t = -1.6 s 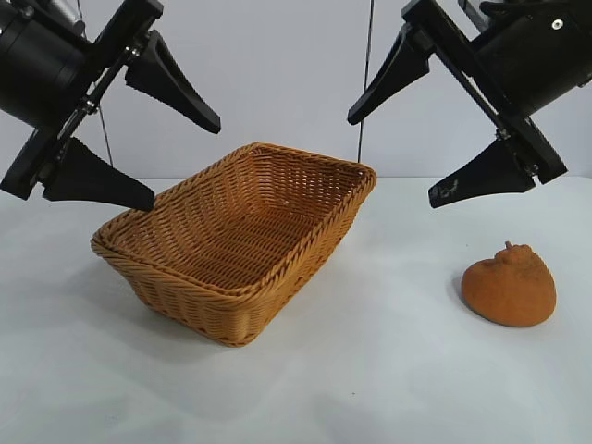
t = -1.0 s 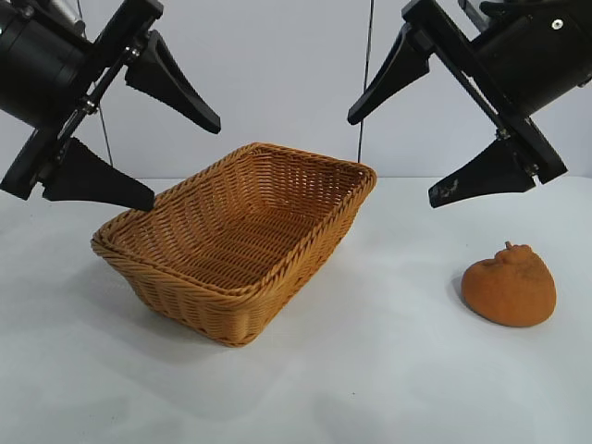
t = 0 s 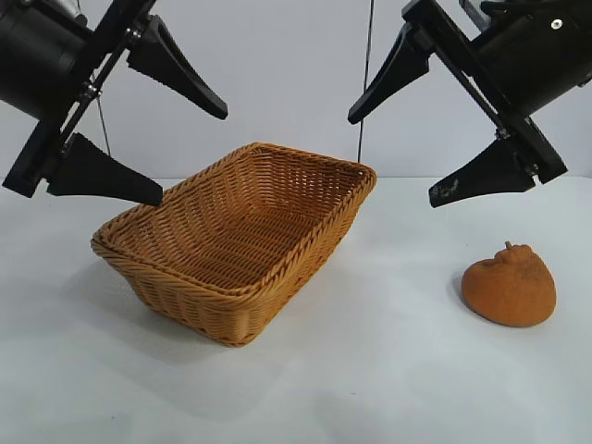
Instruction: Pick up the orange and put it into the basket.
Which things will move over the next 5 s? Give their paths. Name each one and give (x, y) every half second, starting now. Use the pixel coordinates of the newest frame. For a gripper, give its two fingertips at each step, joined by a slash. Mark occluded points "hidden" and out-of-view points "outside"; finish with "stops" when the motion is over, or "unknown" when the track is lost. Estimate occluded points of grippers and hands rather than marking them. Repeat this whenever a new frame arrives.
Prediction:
wicker basket: (234, 242) (234, 242) (234, 242) (234, 242) (234, 242) (259, 255) (259, 243) (264, 238) (274, 274) (275, 282) (275, 282)
robot's left gripper: (134, 220)/(189, 168) (118, 252)/(186, 210) (163, 314)/(211, 268) (147, 333)/(188, 290) (148, 321)/(173, 297) (138, 271)/(145, 266) (127, 226)/(135, 222) (145, 256)/(153, 254) (152, 281)/(162, 278) (121, 242)/(177, 229) outside/(30, 195)

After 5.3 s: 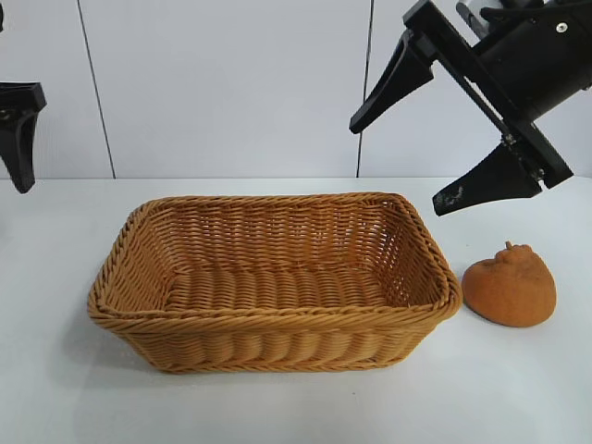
orange: (509, 287) (509, 287) (509, 287) (509, 287) (509, 287) (509, 287) (509, 258) (509, 223) (510, 187) (406, 223) (302, 260)
robot's right gripper: (366, 161)/(420, 211) (366, 161)/(420, 211) (366, 161)/(420, 211) (367, 164)/(422, 214) (443, 216)/(514, 245) (518, 252)/(590, 271) (518, 298)/(547, 306) (546, 264)/(546, 264) (475, 168)/(475, 168) (307, 181)/(307, 181) (282, 280)/(283, 280)

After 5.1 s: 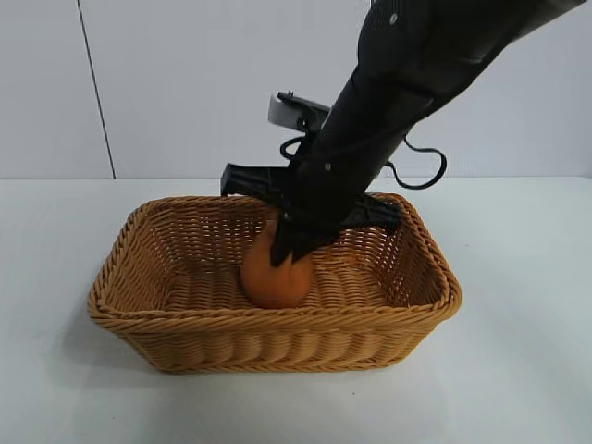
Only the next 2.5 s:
robot's right gripper: (276, 279)/(288, 281) (308, 226)/(373, 229) (369, 149)/(434, 142) (568, 134)/outside (553, 135)/outside outside

